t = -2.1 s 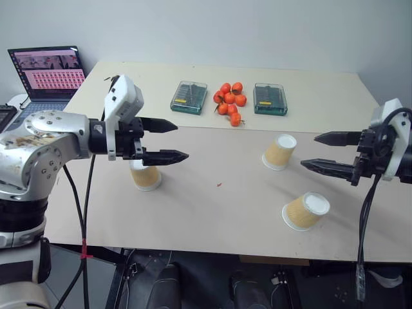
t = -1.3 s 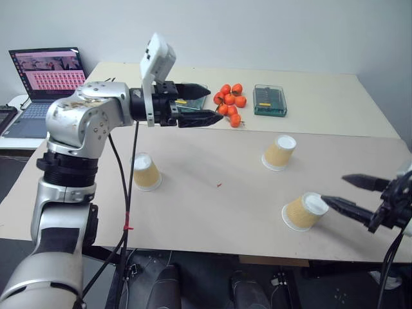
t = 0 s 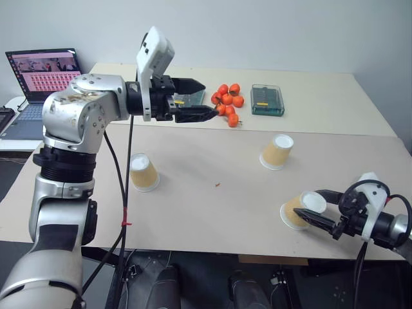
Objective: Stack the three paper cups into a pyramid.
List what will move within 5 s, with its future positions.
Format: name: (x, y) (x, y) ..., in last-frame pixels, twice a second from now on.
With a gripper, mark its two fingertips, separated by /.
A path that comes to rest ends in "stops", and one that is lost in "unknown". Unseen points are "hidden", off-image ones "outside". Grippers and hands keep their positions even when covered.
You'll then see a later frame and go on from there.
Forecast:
tan ribbed paper cup: (303, 211) (302, 203) (256, 176) (224, 175) (219, 180) stops
tan ribbed paper cup: (276, 152) (275, 152) (275, 152) (276, 152) (277, 152) (277, 153) (274, 152) (272, 150) (271, 155) (263, 177) (253, 182)
left gripper: (206, 88)/(219, 113) (207, 86)/(221, 112) (194, 92)/(210, 118) (180, 102)/(199, 128) (181, 100)/(201, 124) (195, 96)/(213, 121) (198, 97)/(215, 124) (190, 95)/(210, 122) (191, 95)/(210, 122) (195, 98)/(214, 125) (197, 97)/(215, 124)
right gripper: (312, 192)/(293, 209) (315, 189)/(300, 202) (268, 160)/(254, 178) (231, 157)/(221, 179) (255, 155)/(244, 178) (313, 145)/(297, 162) (291, 146)/(275, 161) (284, 134)/(269, 149) (278, 138)/(265, 152) (270, 157)/(259, 176) (259, 161)/(248, 181)

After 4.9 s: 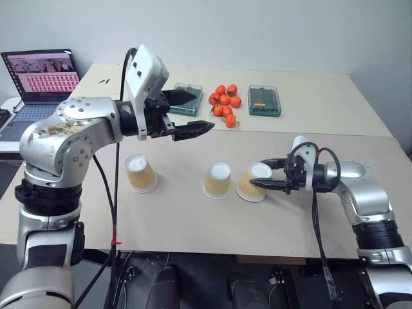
tan ribbed paper cup: (254, 182) (250, 180) (246, 179) (243, 178) (244, 188) (246, 189) (245, 189) (247, 190) stops
tan ribbed paper cup: (141, 173) (140, 174) (139, 174) (136, 175) (140, 174) (141, 173) (140, 174) (143, 173) (143, 172) (152, 168) (195, 148)
left gripper: (197, 97)/(215, 124) (197, 97)/(215, 124) (197, 97)/(215, 124) (197, 97)/(215, 124) (197, 97)/(215, 124) (191, 94)/(210, 121) (160, 90)/(182, 115) (110, 124)/(141, 138) (112, 151)/(144, 160) (139, 153)/(166, 162) (192, 128)/(213, 142)
right gripper: (259, 162)/(249, 181) (255, 160)/(245, 179) (251, 159)/(241, 178) (247, 158)/(237, 176) (244, 169)/(231, 191) (251, 145)/(243, 168) (283, 110)/(276, 138) (269, 126)/(274, 154) (268, 126)/(273, 153) (282, 125)/(285, 154) (296, 141)/(293, 170)

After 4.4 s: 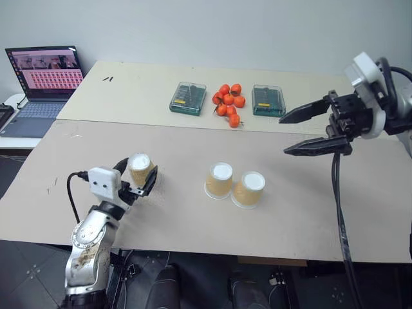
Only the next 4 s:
tan ribbed paper cup: (143, 172) (187, 152) (230, 132) (256, 140) (249, 155) (243, 162) (242, 164) stops
left gripper: (128, 158)/(157, 165) (181, 133)/(203, 146) (234, 108)/(250, 126) (265, 114)/(278, 135) (260, 130)/(270, 151) (254, 137)/(265, 160) (243, 120)/(258, 141) (230, 88)/(248, 102) (202, 73)/(220, 88)
right gripper: (279, 122)/(283, 151) (293, 138)/(292, 167) (307, 154)/(300, 183) (322, 165)/(309, 194) (325, 162)/(309, 190) (324, 156)/(309, 183) (322, 154)/(307, 181) (319, 153)/(305, 180) (319, 158)/(306, 185)

